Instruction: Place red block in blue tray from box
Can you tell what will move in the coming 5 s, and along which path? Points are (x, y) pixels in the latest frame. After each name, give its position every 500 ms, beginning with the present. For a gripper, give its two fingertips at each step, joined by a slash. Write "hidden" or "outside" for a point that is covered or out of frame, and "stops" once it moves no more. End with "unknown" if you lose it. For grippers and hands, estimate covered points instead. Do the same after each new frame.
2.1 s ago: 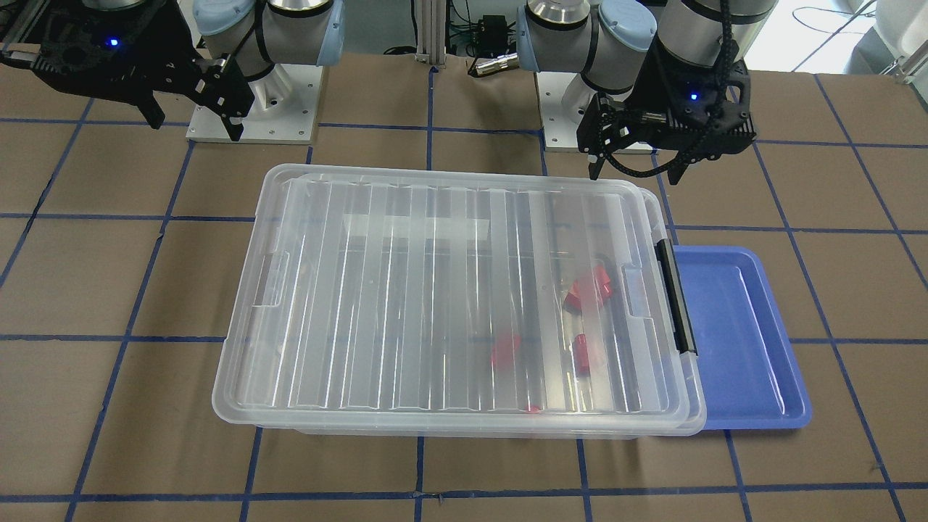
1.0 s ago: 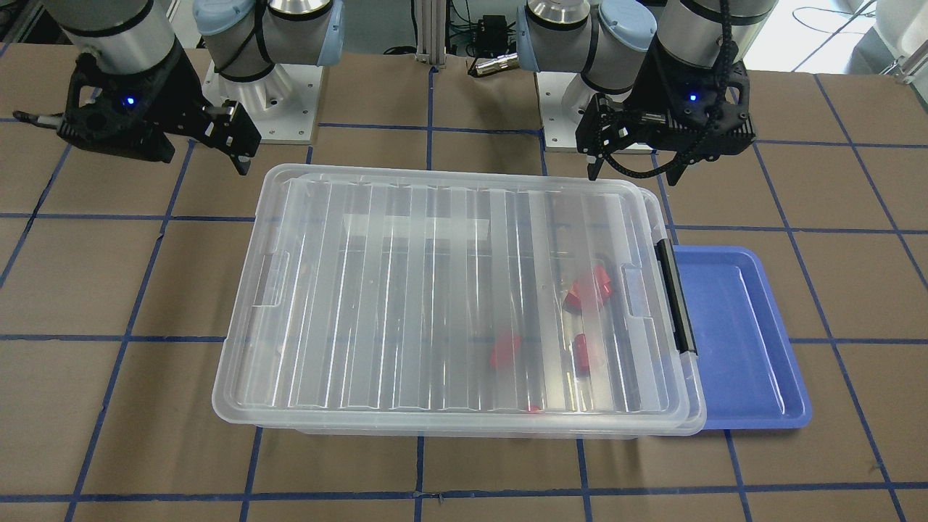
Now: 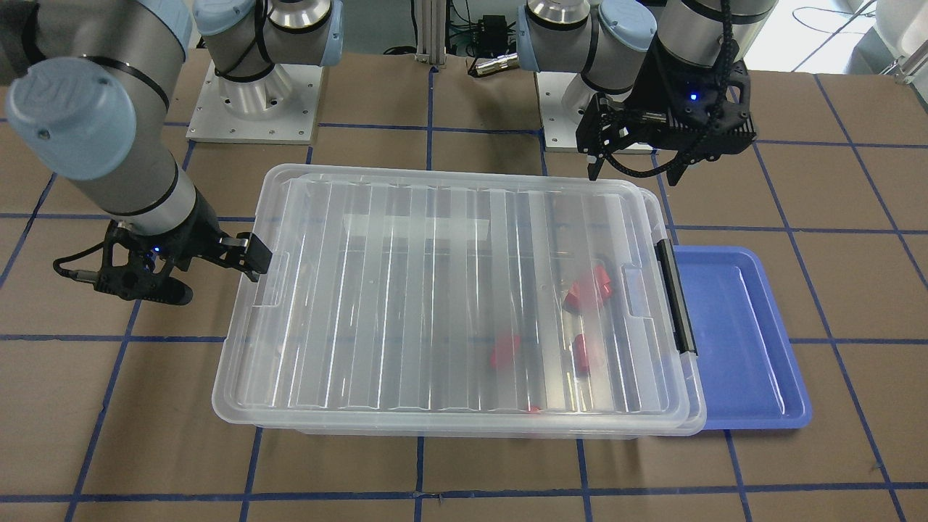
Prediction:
clear plastic box lid: (460, 294) (460, 294) (434, 294) (404, 294) (375, 294) (353, 293) (331, 291) (319, 290) (312, 289) (304, 289) (302, 289)
robot's left gripper: (666, 182)/(594, 177) (666, 182)/(594, 177) (666, 182)/(594, 177) (666, 182)/(594, 177) (665, 183)/(593, 178) (658, 199)/(589, 194) (644, 242)/(579, 238) (638, 272)/(575, 269) (632, 288)/(571, 285) (619, 295)/(561, 293) (610, 318)/(556, 317)
robot's right gripper: (254, 274)/(190, 264) (258, 291)/(196, 281) (243, 298)/(177, 291) (210, 305)/(143, 298) (170, 306)/(100, 300) (140, 303)/(66, 299) (116, 298)/(40, 297) (100, 295)/(23, 296) (92, 293)/(15, 295) (87, 292)/(9, 293) (68, 277)/outside

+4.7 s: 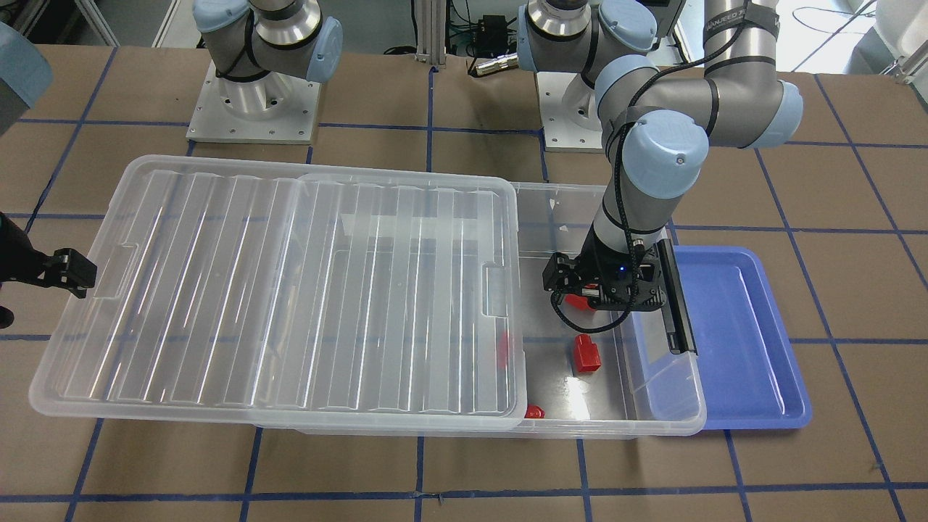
red block: (584, 352) (584, 352) (584, 352) (589, 340) (598, 316) (607, 292) (644, 274) (698, 275) (726, 298) (755, 321) (750, 331)
robot's left gripper: (615, 302)/(559, 300) (609, 332)/(554, 330) (605, 359)/(553, 358) (596, 362)/(555, 362) (585, 353)/(566, 354) (598, 319)/(577, 320) (635, 269)/(611, 270) (714, 275)/(690, 274) (757, 305)/(733, 301) (762, 325)/(739, 321) (745, 337)/(725, 333)
robot's right gripper: (80, 291)/(1, 292) (61, 261)/outside (57, 247)/outside (59, 248)/outside (57, 249)/outside (58, 248)/outside (55, 247)/outside (51, 249)/outside (46, 254)/outside stops

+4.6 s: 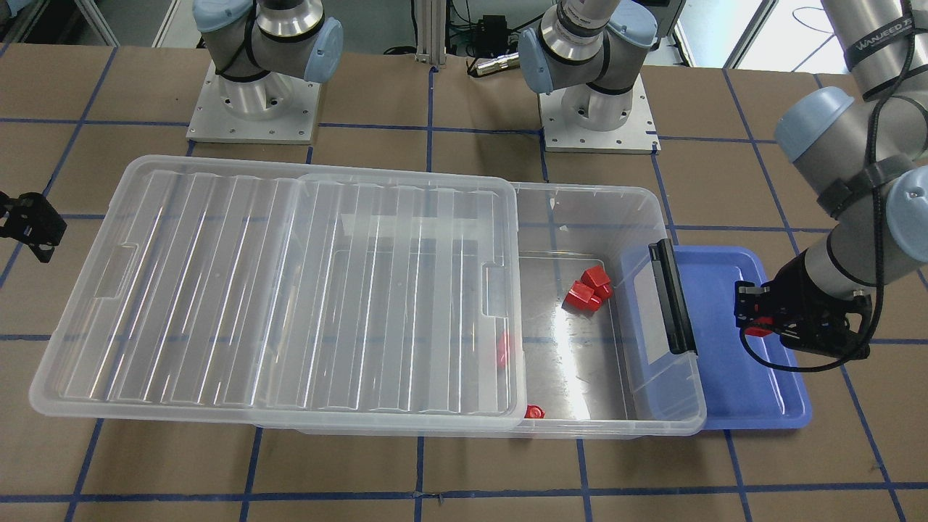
clear plastic box lid: (302, 289) (302, 289) (302, 289) (302, 289) (302, 289) (302, 289) (323, 290) (344, 291) (377, 292) (419, 294) (435, 294)
red block: (758, 323) (748, 332) (738, 341) (728, 351) stops
robot's left gripper: (760, 326)/(738, 322) (744, 338)/(724, 334) (739, 344)/(718, 340) (772, 336)/(716, 327) (764, 290)/(702, 280) (701, 250)/(634, 246) (663, 218)/(594, 217) (663, 211)/(594, 210) stops
robot's right gripper: (44, 257)/outside (45, 257)/outside (47, 257)/outside (54, 263)/outside (51, 272)/outside (46, 269)/outside (72, 268)/(4, 257) (107, 274)/(41, 266) (162, 280)/(96, 273) (206, 283)/(141, 275) (220, 283)/(156, 277)

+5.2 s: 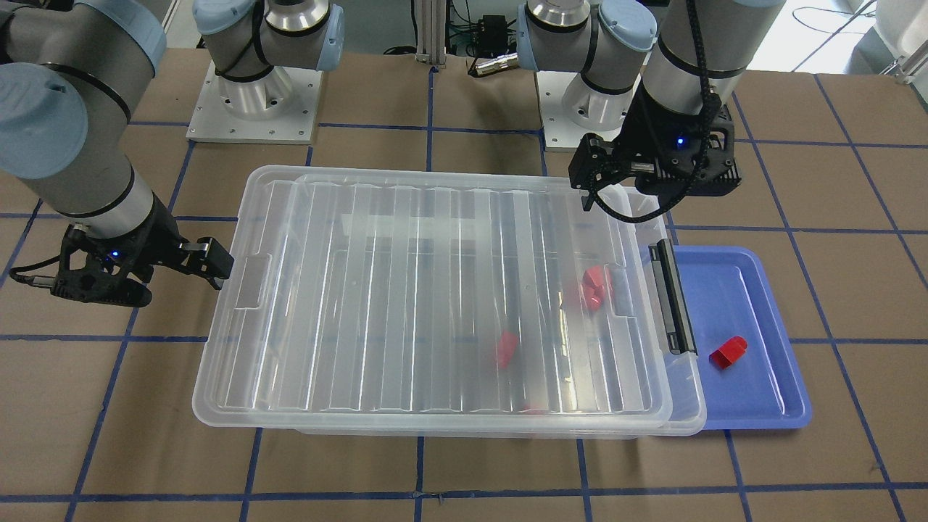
robot's right gripper: (217, 283)/(151, 276) (202, 261)/(133, 252) (221, 208)/(151, 196) (230, 186)/(159, 172) (229, 179)/(158, 165) (230, 179)/(158, 167) (231, 184)/(160, 171) (232, 193)/(163, 180) stops

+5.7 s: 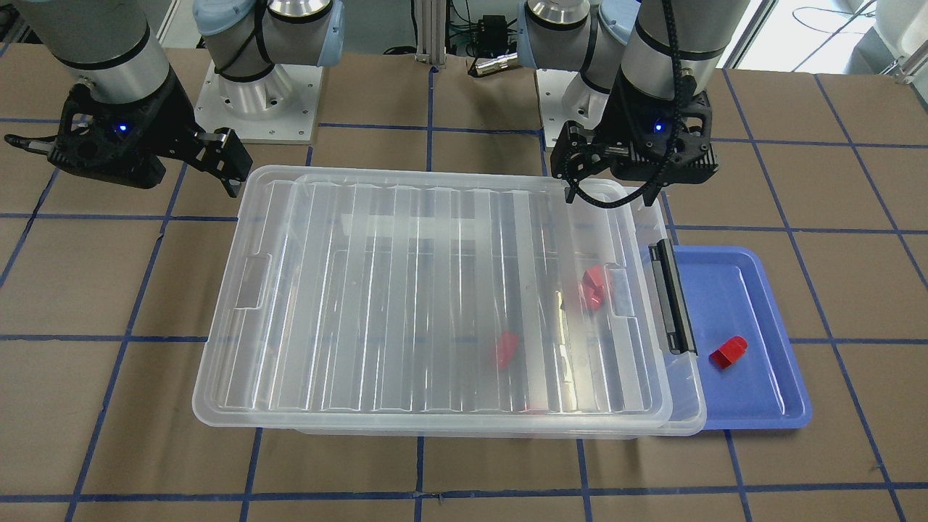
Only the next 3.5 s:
robot's left gripper: (642, 201)/(571, 198) (641, 202)/(570, 199) (643, 198)/(571, 195) (647, 191)/(574, 188) (644, 193)/(572, 190) (646, 181)/(573, 177) (645, 171)/(573, 167) (649, 161)/(576, 157)
robot's right gripper: (233, 192)/(164, 179) (233, 191)/(164, 178) (232, 189)/(162, 177) (228, 187)/(158, 174) (234, 179)/(162, 168) stops

